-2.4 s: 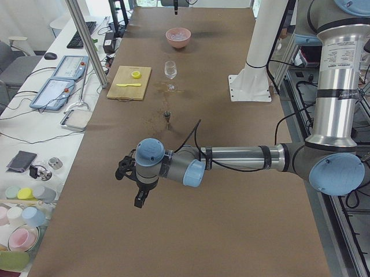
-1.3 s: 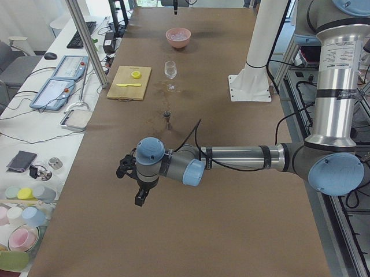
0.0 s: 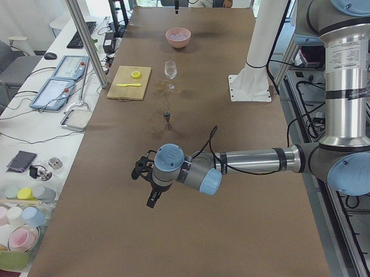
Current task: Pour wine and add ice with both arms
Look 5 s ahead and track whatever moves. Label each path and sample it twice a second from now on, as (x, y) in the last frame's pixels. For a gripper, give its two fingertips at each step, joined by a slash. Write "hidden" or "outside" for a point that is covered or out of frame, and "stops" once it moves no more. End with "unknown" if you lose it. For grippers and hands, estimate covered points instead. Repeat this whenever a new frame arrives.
robot's left gripper: (152, 202)/(162, 184) (151, 198)/(162, 180) (150, 196)/(162, 178) (153, 170)/(162, 153) (155, 142)/(163, 128) (155, 127)/(165, 115) (159, 124)/(170, 113) (168, 131)/(178, 120) (175, 128)/(184, 117) (174, 122)/(182, 112) (170, 130)/(178, 120)

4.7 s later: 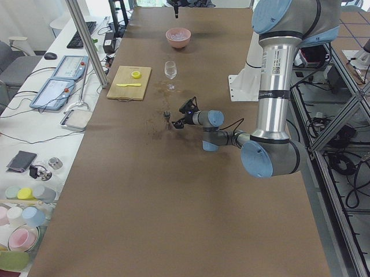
steel jigger: (168, 120) (168, 120) (168, 120) (168, 120) (168, 120) (168, 120) (168, 120) (168, 120) (168, 120) (167, 120) (166, 112)
robot's left gripper: (173, 123)/(181, 113) (169, 131)/(177, 121) (167, 128)/(174, 117) (166, 125)/(173, 115) (166, 124)/(173, 115) (166, 124)/(173, 114) (165, 125)/(172, 115) (163, 126)/(170, 116) (161, 126)/(168, 116) (160, 123)/(164, 117) (159, 119)/(161, 116)

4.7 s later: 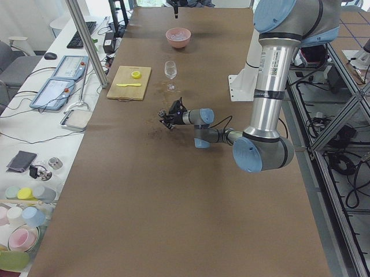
steel jigger: (166, 120) (165, 109) (164, 98) (162, 86) (160, 77) (158, 71) (157, 68) (156, 66) (158, 65) (160, 65) (163, 65)
robot's left gripper: (160, 121)/(162, 118) (158, 116)/(160, 112) (156, 100)/(158, 97) (158, 90)/(160, 87) (155, 78)/(157, 75) (152, 71)/(155, 69) (150, 65)/(153, 65) (150, 66)/(153, 67) (150, 66)/(153, 67) (155, 64)/(158, 66) (157, 64)/(159, 66)

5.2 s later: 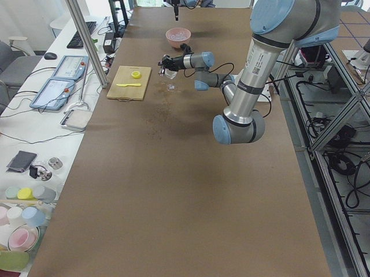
steel jigger: (164, 65) (164, 64) (164, 62) (163, 61) (163, 59) (162, 61) (159, 78) (149, 108) (139, 138) (137, 146) (136, 151)
robot's left gripper: (158, 64)/(160, 67) (159, 62)/(161, 65) (158, 61)/(161, 64) (158, 59)/(160, 63) (158, 58)/(160, 62) (157, 58)/(160, 61) (154, 73)/(157, 73) (138, 112)/(139, 110) (131, 145)/(132, 142) (131, 152)/(131, 148) (131, 155)/(131, 151)

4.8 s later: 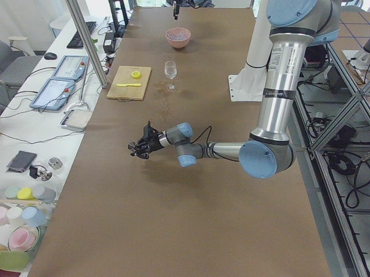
robot's left gripper: (131, 155)/(132, 151) (131, 155)/(132, 151) (132, 157)/(133, 153) (133, 157)/(133, 152) (133, 158)/(134, 150) (138, 160)/(139, 146) (156, 165)/(157, 150) (174, 166)/(175, 150) (176, 177)/(176, 160) (175, 182)/(175, 164) (173, 181)/(173, 163)
robot's right gripper: (176, 21)/(175, 18) (178, 25)/(176, 22) (178, 26)/(176, 23) (178, 26)/(176, 23) (178, 26)/(176, 23) (178, 27)/(177, 23) (178, 26)/(177, 23) (178, 28)/(177, 24) (179, 31)/(179, 26) (180, 37)/(179, 31) (178, 41)/(177, 36)

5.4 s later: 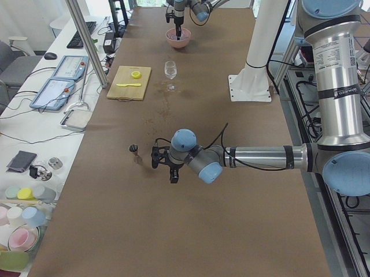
clear ice cube: (179, 39) (176, 37) (173, 35) (169, 45) (165, 55) (164, 61) (167, 62) (169, 66) (170, 72) stops
robot's left gripper: (171, 179)/(171, 161) (170, 177)/(169, 159) (169, 175)/(168, 158) (168, 176)/(167, 158) (166, 176)/(165, 158) (164, 175)/(163, 158) (164, 177)/(163, 159) (163, 177)/(163, 160) (162, 176)/(161, 159) (159, 175)/(158, 158) (157, 175)/(157, 158)
robot's right gripper: (178, 41)/(177, 37) (178, 40)/(178, 38) (173, 36)/(172, 35) (168, 43)/(168, 41) (163, 58)/(164, 57) (163, 61)/(164, 60) (167, 63)/(168, 62) (167, 64)/(169, 61) (163, 49)/(166, 46) (163, 26)/(163, 23) (167, 17)/(166, 13)

